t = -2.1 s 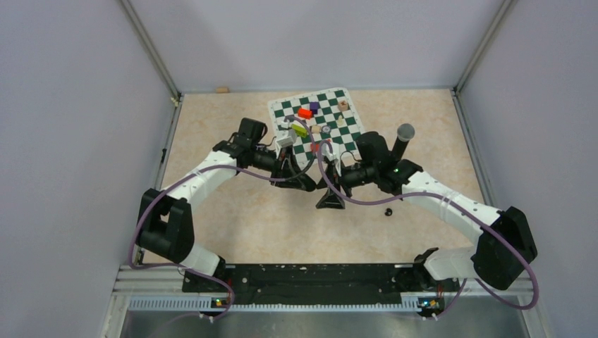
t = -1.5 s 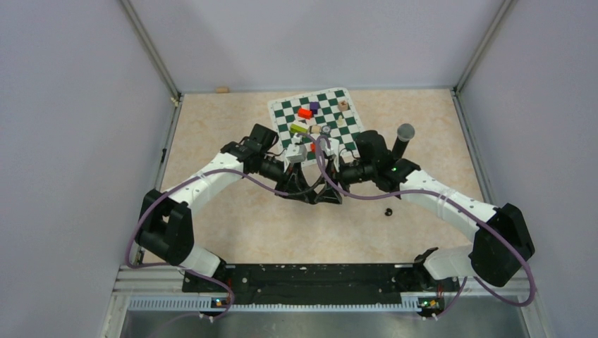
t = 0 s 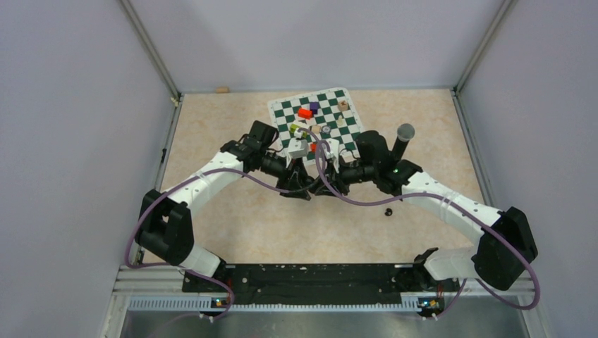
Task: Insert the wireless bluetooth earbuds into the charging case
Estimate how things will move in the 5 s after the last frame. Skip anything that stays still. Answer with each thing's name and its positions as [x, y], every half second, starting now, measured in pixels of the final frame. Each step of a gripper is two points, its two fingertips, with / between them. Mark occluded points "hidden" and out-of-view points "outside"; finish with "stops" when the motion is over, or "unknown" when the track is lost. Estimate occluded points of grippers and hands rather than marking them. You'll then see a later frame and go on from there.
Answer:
black charging case: [311, 188] [312, 188] [312, 188] [312, 187] [311, 184] [297, 182] [285, 180] stops
robot's left gripper: [313, 186]/[311, 198] [313, 187]/[312, 193] [313, 189]/[312, 195] [312, 188]/[311, 194] [312, 190]/[312, 196] [297, 183]/[297, 189] [283, 185]/[283, 192] stops
robot's right gripper: [314, 191]/[315, 186] [314, 191]/[315, 186] [315, 195]/[317, 181] [318, 189]/[322, 174] [324, 182]/[331, 162] [344, 160]/[354, 145] [346, 170]/[352, 166] [341, 176]/[344, 174] stops

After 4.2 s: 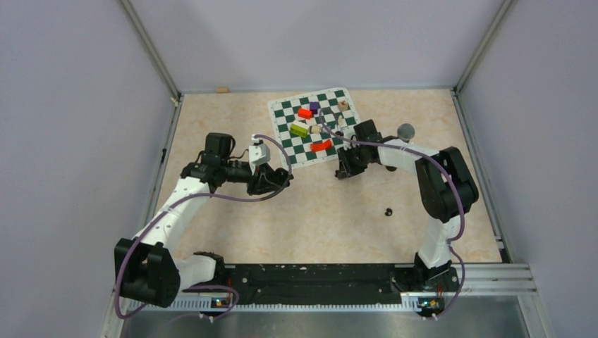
black earbud: [337, 174] [337, 174] [337, 174] [337, 174] [336, 174] [336, 173] [335, 171] [320, 157] [306, 165] [297, 183] [291, 186]
robot's right gripper: [339, 177]/[343, 176] [340, 174]/[344, 173] [340, 173]/[343, 173] [341, 172]/[344, 172] [338, 172]/[342, 171] [337, 173]/[338, 172] [338, 163]/[339, 163] [321, 154]/[321, 152] [306, 169]/[306, 167] [301, 181]/[301, 180] [295, 184]/[295, 182]

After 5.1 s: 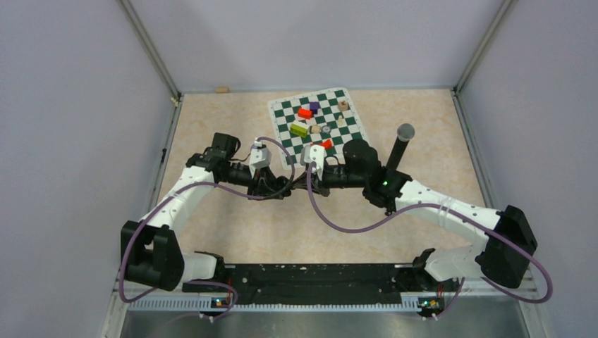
robot's right gripper: [292, 185]/[293, 184] [290, 189]/[290, 187] [289, 189]/[289, 188] [289, 189]/[289, 187] [288, 191]/[288, 189] [288, 191]/[288, 190] [288, 191]/[288, 190] [287, 192]/[287, 190] [288, 196]/[288, 192] [293, 203]/[293, 191] [311, 186]/[314, 169]

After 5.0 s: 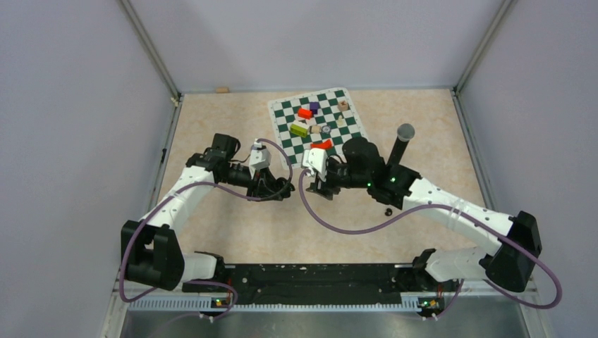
black earbud: [388, 212] [388, 212] hidden hidden hidden hidden hidden [341, 194] hidden hidden hidden
robot's right gripper: [307, 188]/[310, 171] [378, 189]/[381, 181] [396, 216]/[399, 205] [391, 214]/[392, 204] [368, 202]/[368, 197] [339, 178]/[341, 174] [334, 180]/[338, 172] [330, 189]/[332, 178] [349, 193]/[349, 184] [341, 192]/[340, 186] [337, 187]/[337, 181]

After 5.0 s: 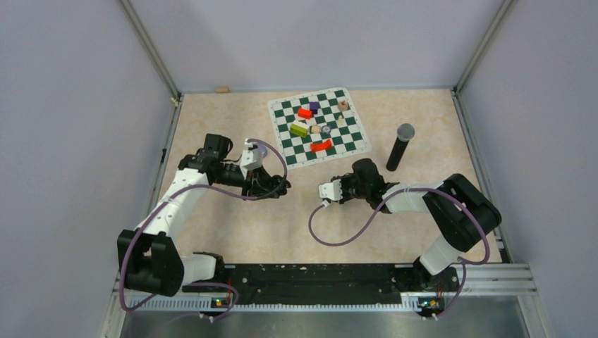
robot's right gripper: [337, 186]/[336, 179] [336, 181]/[336, 177] [339, 183]/[339, 176] [339, 183]/[339, 179] [339, 184]/[339, 179] [338, 184]/[337, 180] [336, 182]/[336, 178] [335, 178]/[335, 176] [337, 172]/[337, 172] [318, 168]/[317, 167] [298, 185]/[297, 184]

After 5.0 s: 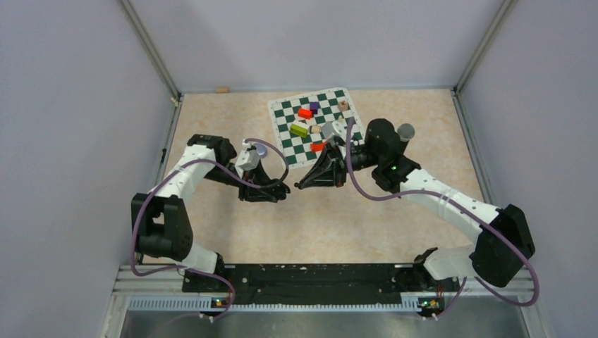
black earbud: [297, 185] [285, 187] hidden hidden hidden hidden hidden hidden hidden hidden hidden
robot's right gripper: [300, 184]/[300, 183] [282, 187]/[281, 186] [274, 189]/[274, 188] [273, 185]/[273, 184] [271, 186]/[271, 185] [271, 188]/[271, 185] [272, 187]/[272, 181] [287, 179]/[287, 171] [291, 174]/[294, 165] [286, 182]/[292, 162] [284, 187]/[293, 158]

